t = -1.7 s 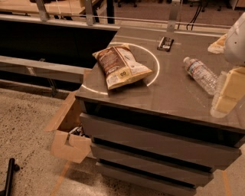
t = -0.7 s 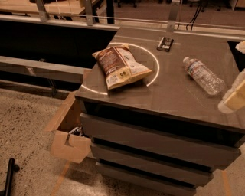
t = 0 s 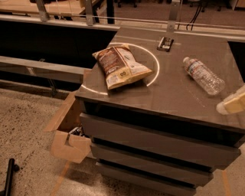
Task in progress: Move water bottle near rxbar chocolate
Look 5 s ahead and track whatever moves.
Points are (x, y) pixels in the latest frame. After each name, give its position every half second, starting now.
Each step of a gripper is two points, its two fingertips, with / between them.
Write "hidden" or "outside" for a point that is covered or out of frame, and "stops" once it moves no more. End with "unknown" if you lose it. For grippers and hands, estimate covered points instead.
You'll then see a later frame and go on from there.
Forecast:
clear plastic water bottle: (204, 77) (204, 77) (204, 77) (204, 77) (204, 77) (204, 77) (204, 77) (204, 76) (204, 76) (203, 71) (203, 67)
robot gripper: (219, 109)/(243, 58) (214, 111)/(243, 65) (211, 109)/(243, 68) (210, 106)/(243, 68) (208, 103)/(243, 69) (204, 101)/(243, 70) (201, 100)/(241, 72) (199, 97)/(232, 73) (201, 90)/(218, 78) (201, 85)/(217, 74) (201, 79)/(217, 70)

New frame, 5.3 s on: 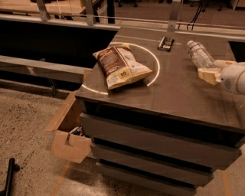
clear plastic water bottle: (203, 59) (199, 53) (196, 50) (193, 48) (191, 46) (189, 47) (186, 47) (186, 48) (185, 49) stops
robot gripper: (199, 72)/(215, 63) (195, 66)/(211, 57) (192, 62)/(207, 53) (190, 59)/(204, 51) (188, 56)/(202, 48) (186, 57)/(200, 49) (184, 57)/(198, 49) (184, 58)/(197, 50) (183, 59)/(197, 50) (179, 62)/(200, 49) (173, 68)/(211, 45)

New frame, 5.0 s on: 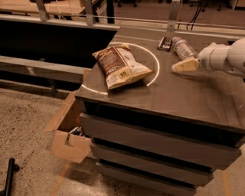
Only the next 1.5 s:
robot gripper: (173, 68)/(211, 45) (177, 66)/(216, 43) (183, 63)/(226, 38) (197, 62)/(240, 37)

